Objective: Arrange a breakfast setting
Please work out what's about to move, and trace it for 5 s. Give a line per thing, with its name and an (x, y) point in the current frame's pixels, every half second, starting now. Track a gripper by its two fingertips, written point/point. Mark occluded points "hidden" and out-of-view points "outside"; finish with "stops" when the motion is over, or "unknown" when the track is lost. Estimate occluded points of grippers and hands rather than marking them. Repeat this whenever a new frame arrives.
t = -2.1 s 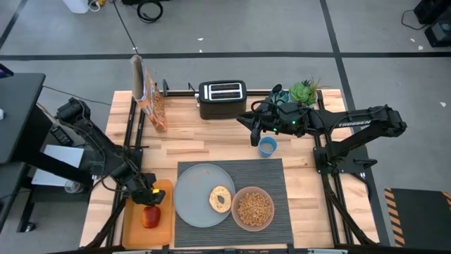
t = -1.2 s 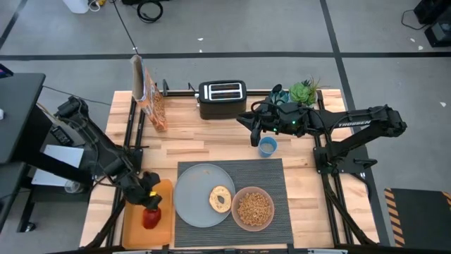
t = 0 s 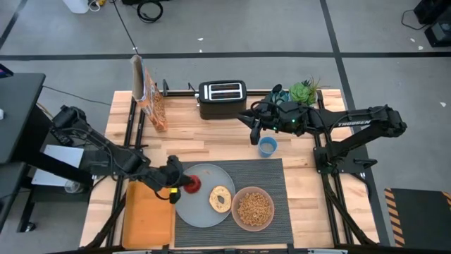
red apple: (192, 184) (190, 189) (190, 190) (191, 192) (195, 195) (195, 195) (200, 200) (198, 216) (197, 208) stops
robot's left gripper: (194, 181)/(194, 181) (192, 185)/(192, 186) (191, 188)/(191, 188) (191, 189)/(191, 190) (196, 192)/(196, 192) (196, 192)/(196, 194) (197, 190)/(195, 199) (202, 192)/(200, 201) (199, 191)/(197, 199) (203, 198)/(201, 206) (212, 210)/(209, 219)
robot's right gripper: (237, 117)/(239, 113) (237, 115)/(239, 111) (237, 113)/(239, 109) (237, 113)/(239, 109) (237, 112)/(239, 109) (237, 113)/(239, 109) (237, 115)/(239, 111) (237, 115)/(239, 111) (241, 120)/(243, 117) (248, 129)/(251, 126) (247, 127)/(250, 124)

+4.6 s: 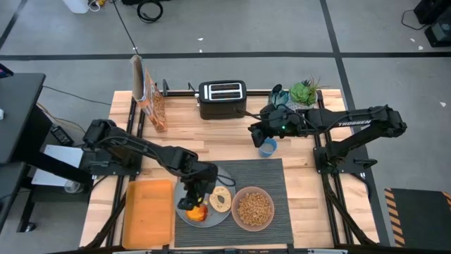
red apple: (197, 211) (196, 210) (195, 210) (194, 210) (194, 210) (193, 208) (191, 202) (190, 196) (195, 195) stops
robot's left gripper: (203, 198)/(199, 206) (210, 211)/(208, 220) (211, 210)/(209, 219) (216, 212)/(213, 221) (212, 212)/(210, 219) (209, 214)/(209, 214) (211, 205)/(210, 206) (199, 190)/(199, 190) (201, 186)/(202, 187) (204, 189)/(205, 189) (204, 188)/(205, 192)
robot's right gripper: (248, 129)/(251, 126) (247, 126)/(250, 123) (247, 124)/(250, 121) (246, 123)/(249, 120) (246, 123)/(248, 120) (246, 123)/(248, 120) (248, 119)/(251, 116) (248, 115)/(250, 112) stops

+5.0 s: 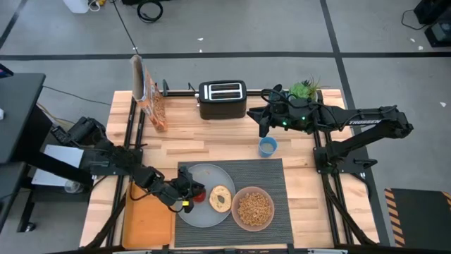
robot's left gripper: (204, 188)/(205, 192) (204, 187)/(206, 195) (204, 184)/(206, 191) (201, 168)/(202, 174) (183, 162)/(182, 167) (172, 138)/(173, 144) (165, 110)/(169, 116) stops
robot's right gripper: (247, 112)/(249, 110) (247, 113)/(249, 110) (247, 113)/(249, 110) (264, 101)/(267, 98) (270, 101)/(272, 97) (268, 87)/(270, 83) (272, 85)/(274, 80) (274, 89)/(276, 82) (276, 89)/(278, 82) (276, 93)/(278, 88) (276, 90)/(276, 89)

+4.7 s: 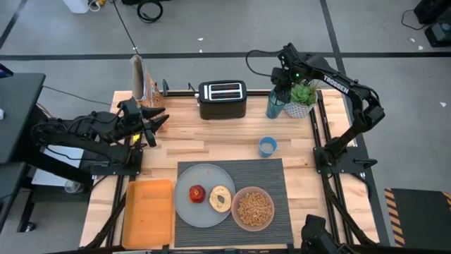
black spoon: (276, 99) (277, 96) (278, 93) (282, 87) (283, 80) (266, 99) (277, 145) (288, 190) (281, 197) (275, 205) (272, 207)
robot's right gripper: (276, 91)/(277, 88) (276, 91)/(276, 90) (278, 88)/(278, 88) (282, 84)/(283, 83) (291, 74)/(291, 73) (277, 88)/(278, 87) (286, 138)/(286, 138) (288, 173)/(288, 173) (278, 185)/(278, 185) (275, 188)/(276, 186) (274, 177)/(274, 176)

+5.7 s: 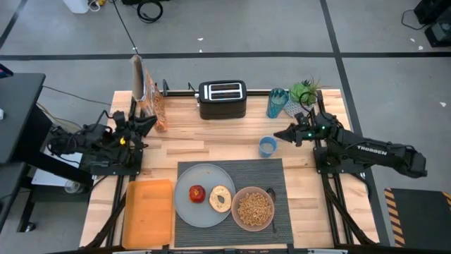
robot's left gripper: (157, 116)/(158, 118) (162, 122)/(162, 123) (170, 130)/(171, 131) stops
robot's right gripper: (273, 135)/(273, 135) (277, 122)/(277, 122) (277, 122)/(277, 122) (276, 127)/(276, 127) (277, 135)/(276, 135) stops

